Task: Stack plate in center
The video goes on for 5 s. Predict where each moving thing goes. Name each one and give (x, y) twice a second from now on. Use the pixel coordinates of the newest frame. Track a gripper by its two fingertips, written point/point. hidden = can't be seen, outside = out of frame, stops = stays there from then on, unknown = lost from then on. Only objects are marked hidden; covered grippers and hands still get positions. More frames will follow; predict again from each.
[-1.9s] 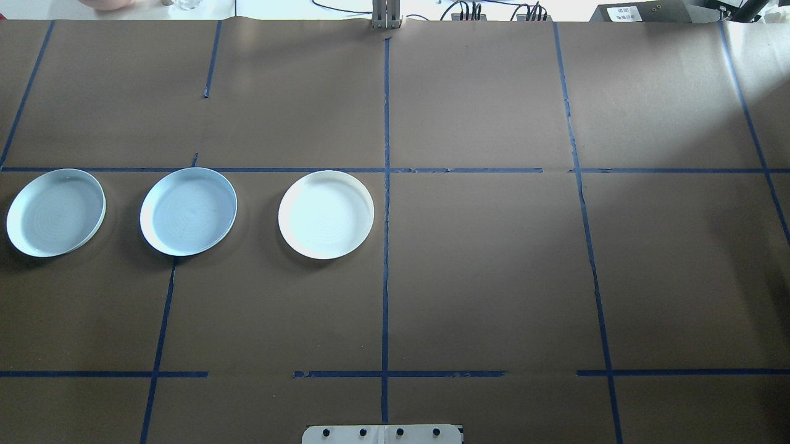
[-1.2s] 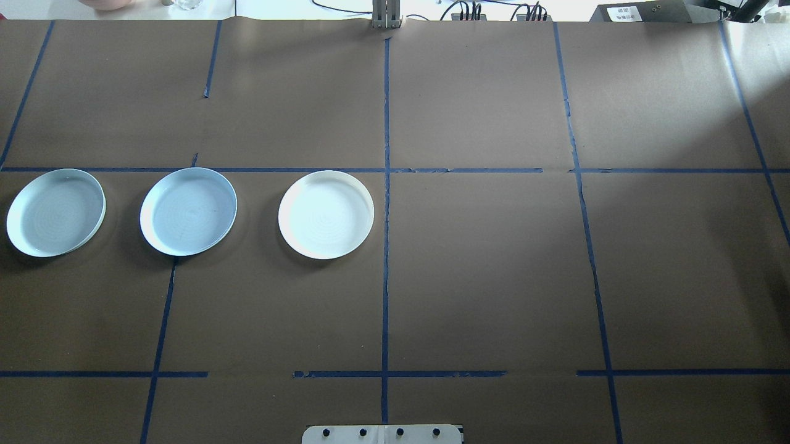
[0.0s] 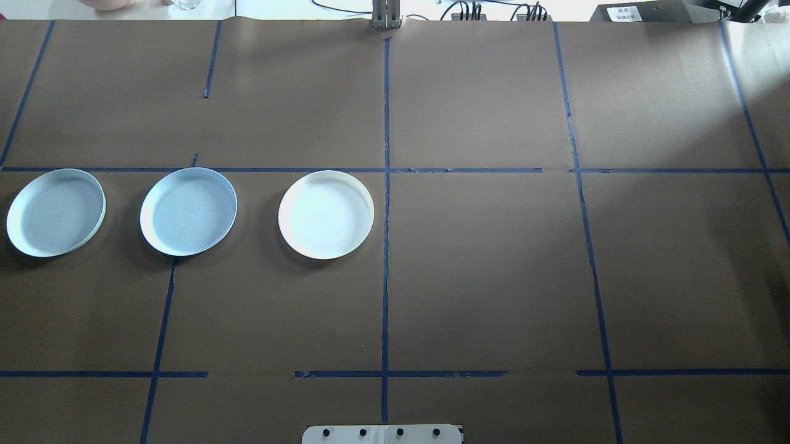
pale blue plate: (57, 212) (57, 212) (57, 212) (57, 212) (57, 212) (55, 209) (52, 199) (56, 190) (101, 191) (150, 203) (167, 204)
gripper: outside outside outside (21, 193)/(0, 197) (35, 203)/(2, 208) (32, 204)/(6, 209) (15, 197)/(3, 199) (15, 189)/(9, 190) (64, 188)/(58, 189) (114, 197)/(109, 198) (130, 198)/(126, 200)

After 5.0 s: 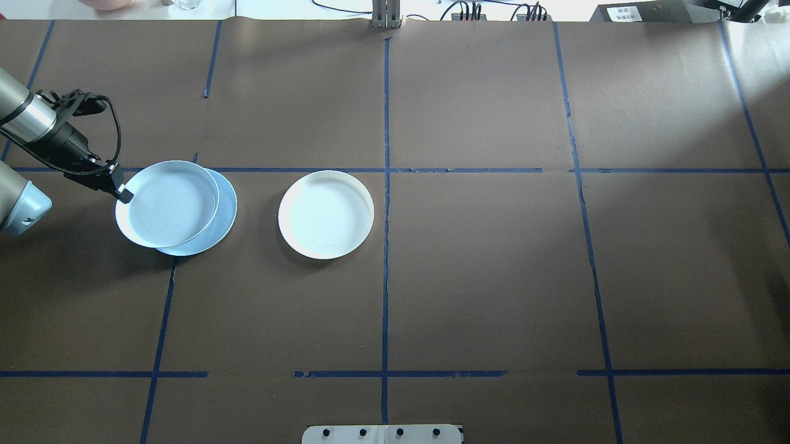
pale blue plate: (168, 203) (176, 197) (179, 196) (188, 211) stops
gripper: (131, 197)/(126, 200) (138, 191)/(133, 193) (141, 190)/(135, 192) (147, 191)/(137, 194) (161, 184)/(130, 187) (201, 160)/(162, 165) (258, 173)/(215, 183) (285, 187)/(241, 196) (304, 204)/(266, 212) (295, 212)/(280, 215) (284, 206)/(279, 209)

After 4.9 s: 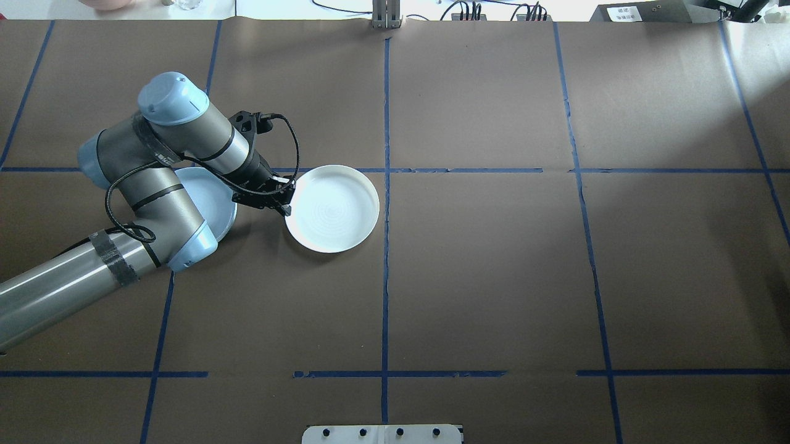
white plate: (332, 208) (304, 173) (224, 183) (182, 194) (180, 197) (184, 203) (186, 210) stops
gripper: (290, 212)/(285, 215) (258, 179)/(253, 182) (179, 186)/(174, 190) (138, 194)/(133, 197) (136, 196)/(131, 200) (142, 194)/(126, 199) (136, 180)/(99, 185) (56, 156)/(30, 159) outside outside outside

